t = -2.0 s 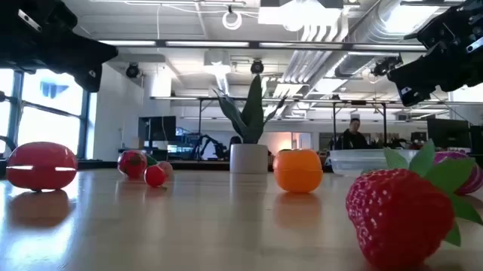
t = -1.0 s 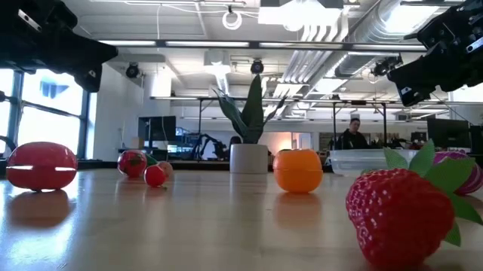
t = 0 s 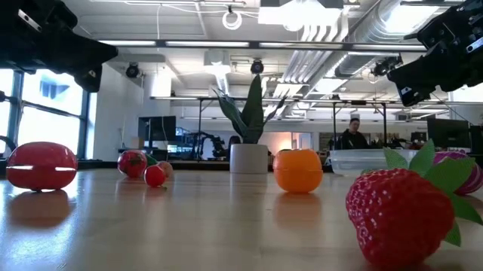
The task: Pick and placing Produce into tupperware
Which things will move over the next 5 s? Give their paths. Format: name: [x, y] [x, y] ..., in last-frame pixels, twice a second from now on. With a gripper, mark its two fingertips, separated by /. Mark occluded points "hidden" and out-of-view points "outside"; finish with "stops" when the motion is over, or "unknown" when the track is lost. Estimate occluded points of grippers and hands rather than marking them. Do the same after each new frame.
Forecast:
clear plastic container: [375, 163] [375, 163] [375, 163] [375, 163] [375, 163] [375, 163] [375, 163] [375, 163] [371, 163] [352, 162] [332, 160]
robot's right gripper: [389, 76]/[389, 76] [389, 76]/[389, 76] [375, 74]/[375, 74] [372, 73]/[372, 73] [379, 17]/[379, 17] [383, 31]/[383, 31] [362, 110]/[362, 110] [359, 156]/[359, 156] [354, 170]/[354, 170] [330, 168]/[330, 168] [297, 167]/[297, 167]

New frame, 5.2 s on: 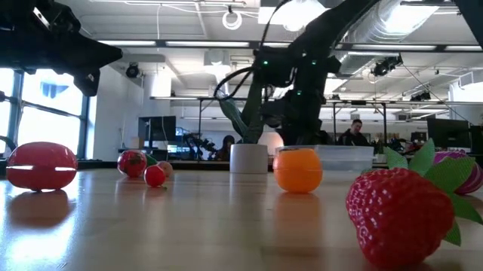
clear plastic container: [325, 160] [302, 163] stops
robot's left gripper: [122, 54]/[122, 54] [122, 54]/[122, 54] [122, 54]/[122, 54] [122, 54]/[122, 54] [122, 54]/[122, 54] [122, 54]/[122, 54] [122, 54]/[122, 54] [122, 54]/[122, 54] [122, 53]/[122, 53] [122, 54]/[122, 54] [125, 28]/[125, 28]
robot's right gripper: [286, 170]/[286, 170] [266, 167]/[266, 167] [282, 171]/[282, 171] [281, 171]/[281, 171] [291, 167]/[291, 167] [310, 80]/[310, 80] [333, 53]/[333, 53] [369, 49]/[369, 49] [394, 34]/[394, 34] [401, 37]/[401, 37] [401, 37]/[401, 37]

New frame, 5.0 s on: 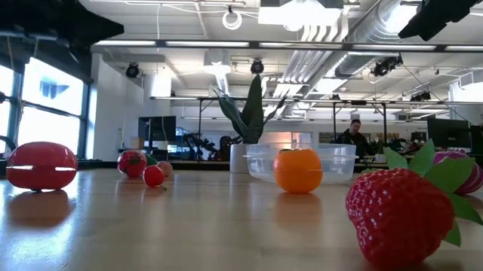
robot's left gripper: [125, 28]/[125, 28] [143, 15]/[143, 15] [155, 79]/[155, 79] [150, 134]/[150, 134] [148, 140]/[148, 140] [145, 140]/[145, 140] [143, 150]/[141, 150] [144, 146]/[142, 145] [147, 145]/[147, 143] [141, 157]/[141, 157] [143, 164]/[143, 165]

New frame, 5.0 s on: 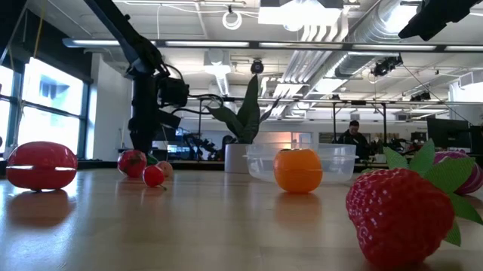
green toy vegetable: [149, 164] [149, 164] [149, 164] [149, 164] [149, 164] [150, 164] [150, 164] [150, 164] [154, 146] [162, 115] [203, 92]
robot's left gripper: [143, 164]/[143, 165] [144, 164]/[143, 165] [142, 164]/[143, 165] [143, 164]/[144, 165] [146, 164]/[146, 166] [144, 171]/[143, 172] [144, 171]/[143, 172] [144, 171]/[143, 172] [143, 163]/[143, 164] [155, 128]/[157, 125] [207, 90]/[209, 85]

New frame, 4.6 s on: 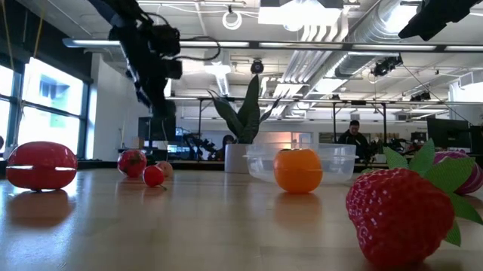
green toy vegetable: [163, 109] [212, 87] [262, 66] [268, 101] [273, 137] [275, 162] stops
robot's left gripper: [165, 119]/[167, 116] [219, 79]/[221, 74] [268, 82]/[272, 76] [292, 128]/[297, 125] [283, 156]/[288, 156] [277, 172]/[281, 174] [277, 173]/[282, 174] [278, 172]/[282, 174] [278, 145]/[281, 144] [224, 97]/[228, 93] [184, 107]/[192, 103]

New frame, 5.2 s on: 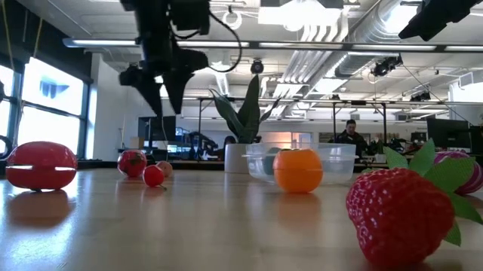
robot's left gripper: [162, 117]/[177, 114] [128, 127]/[153, 126] [122, 142]/[148, 141] [118, 147]/[144, 146] [120, 154]/[147, 153] [111, 158]/[151, 159] [108, 170]/[148, 170] [114, 174]/[142, 173] stops

